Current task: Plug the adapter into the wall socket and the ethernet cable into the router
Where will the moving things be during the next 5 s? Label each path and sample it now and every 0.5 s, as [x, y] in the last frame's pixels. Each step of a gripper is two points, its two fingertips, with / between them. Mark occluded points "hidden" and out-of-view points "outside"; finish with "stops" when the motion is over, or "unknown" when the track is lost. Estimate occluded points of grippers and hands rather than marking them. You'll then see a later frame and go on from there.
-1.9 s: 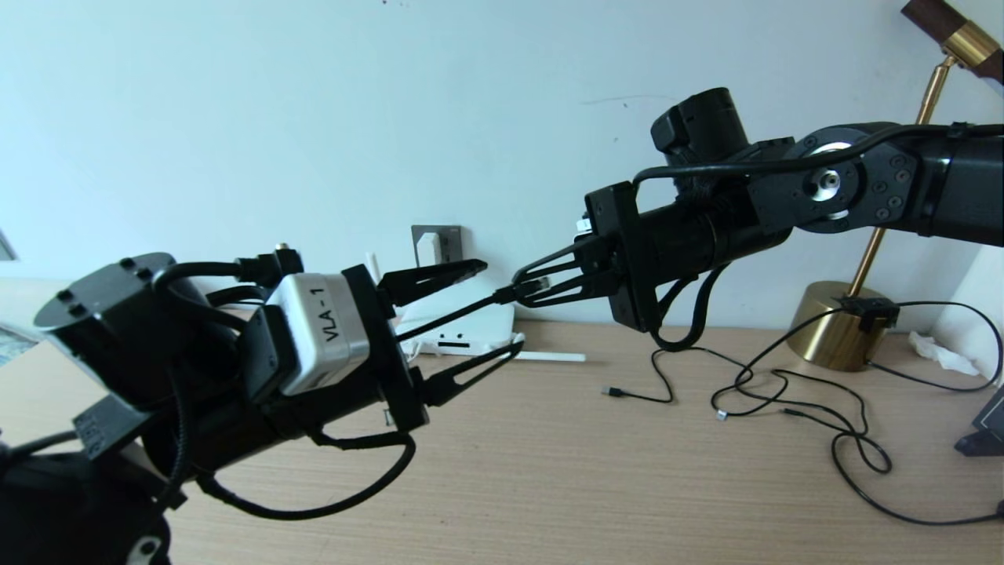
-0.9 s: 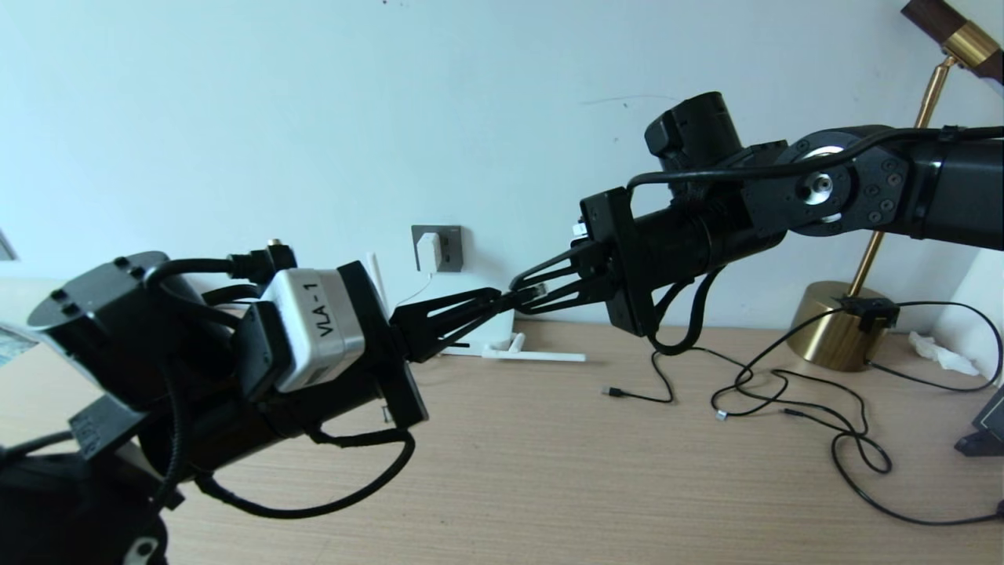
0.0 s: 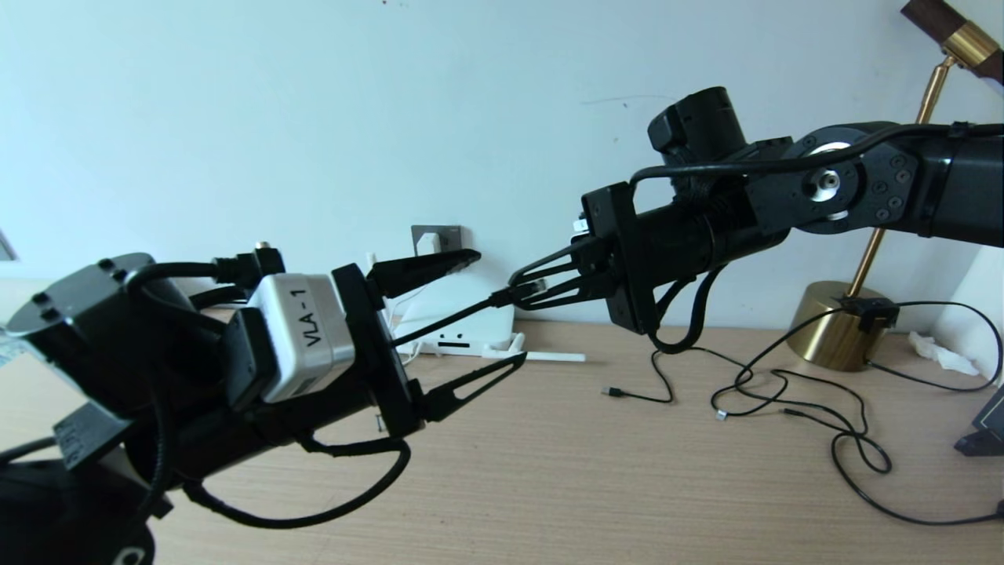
black ethernet cable: [420, 331] [420, 333] [437, 326] [439, 325] [425, 332] [420, 334] [420, 334] [420, 335] [435, 329] [399, 335] [345, 347]
robot's left gripper: [473, 264]/[515, 364] [471, 254]/[518, 362] [493, 305]/[495, 310] [493, 309]/[495, 314] [483, 291]/[504, 340] [473, 262]/[516, 361] [469, 255]/[520, 372] [481, 282]/[508, 346] [494, 312]/[498, 321] [494, 313]/[498, 323] [478, 318]/[483, 327]
robot's right gripper: [508, 286]/[512, 300] [505, 289]/[509, 302] [504, 290]/[508, 303] [503, 291]/[508, 304] [504, 289]/[508, 302] [504, 290]/[508, 304] [505, 289]/[509, 303] [506, 289]/[510, 303] [501, 292]/[506, 306] [495, 270]/[511, 323] [531, 229]/[557, 330]

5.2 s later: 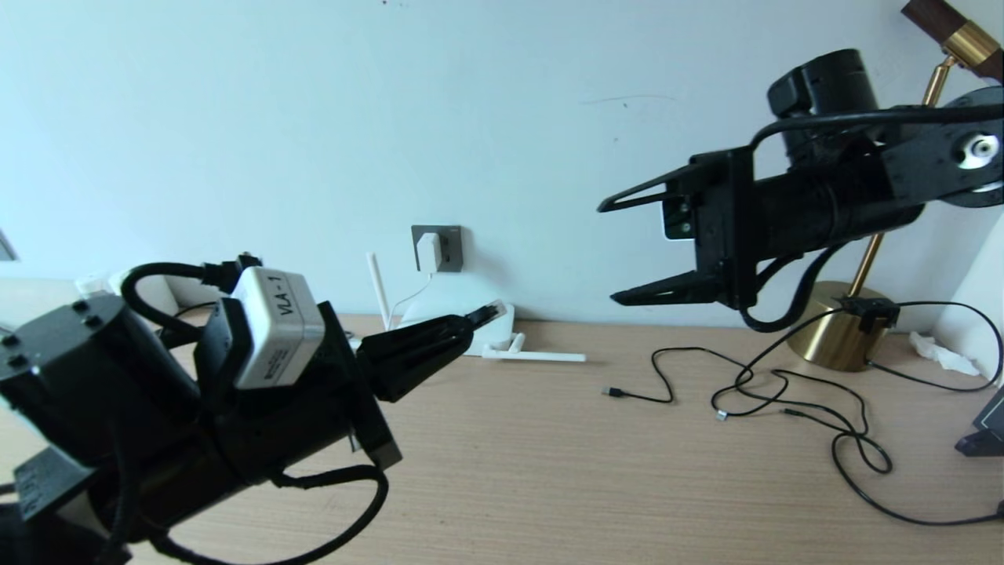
black ethernet cable: [323, 352] [311, 353] [298, 355] [298, 350] [295, 356] [291, 360] [282, 362] [265, 363] stops
robot's left gripper: [457, 330]/[462, 338] [405, 332]/[411, 336] [370, 375]/[376, 379] [352, 404]/[357, 406] [345, 420]/[350, 421] [352, 418]/[357, 419] [351, 423]/[357, 424] [363, 442]/[368, 443] [361, 444]/[366, 445] [371, 447]/[376, 448] [375, 408]/[380, 409]
robot's right gripper: [596, 209]/[609, 297] [815, 312]/[814, 316] [994, 524]/[991, 525] [949, 542]/[948, 543] outside outside outside outside outside stops

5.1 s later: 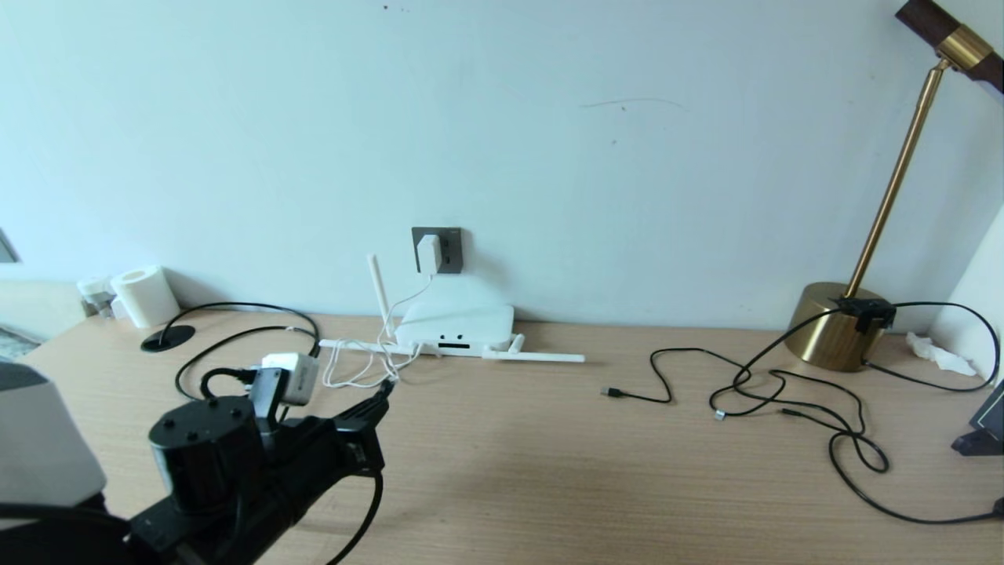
black ethernet cable: [267, 359] [270, 368] [279, 371] [286, 373] [286, 378] [288, 378] stops
robot's left gripper: [377, 402]/[382, 403] [414, 356]/[419, 357] [430, 350]/[435, 351] [421, 355]/[425, 355] [414, 370]/[419, 369] [408, 363]/[413, 362] [427, 371]/[432, 369] [431, 369]/[435, 368] [429, 367]/[434, 365] [429, 357]/[433, 356] [432, 356]/[436, 355]

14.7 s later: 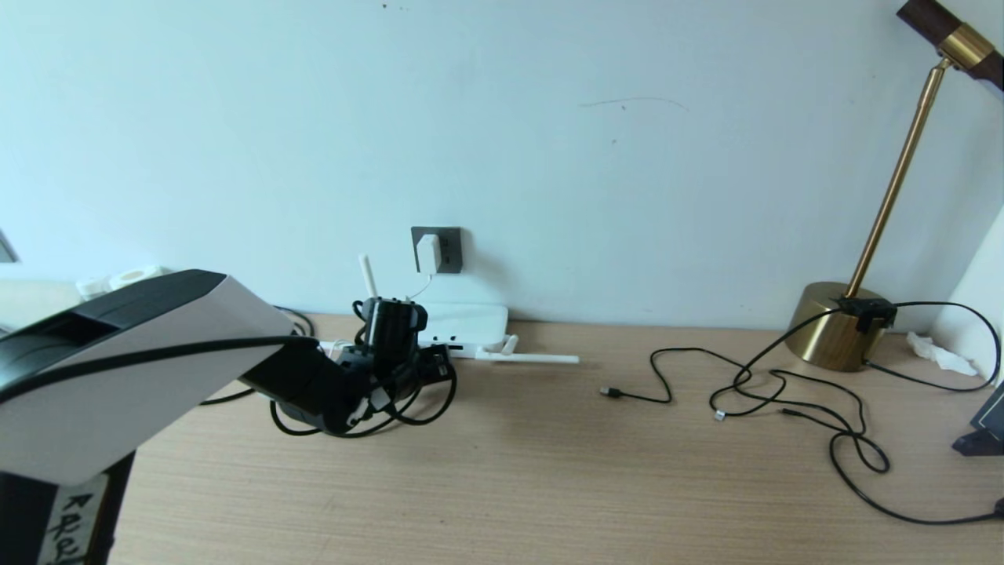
robot's left gripper: [428, 356]/[432, 356] [428, 354]/[432, 353] [428, 353]/[432, 352] [428, 354]/[432, 353] [429, 351]/[434, 350] [429, 352]/[433, 351] [431, 352]/[435, 351] [431, 351]/[435, 350] [416, 353]/[450, 346] [408, 351]/[457, 341] [414, 337]/[450, 331]

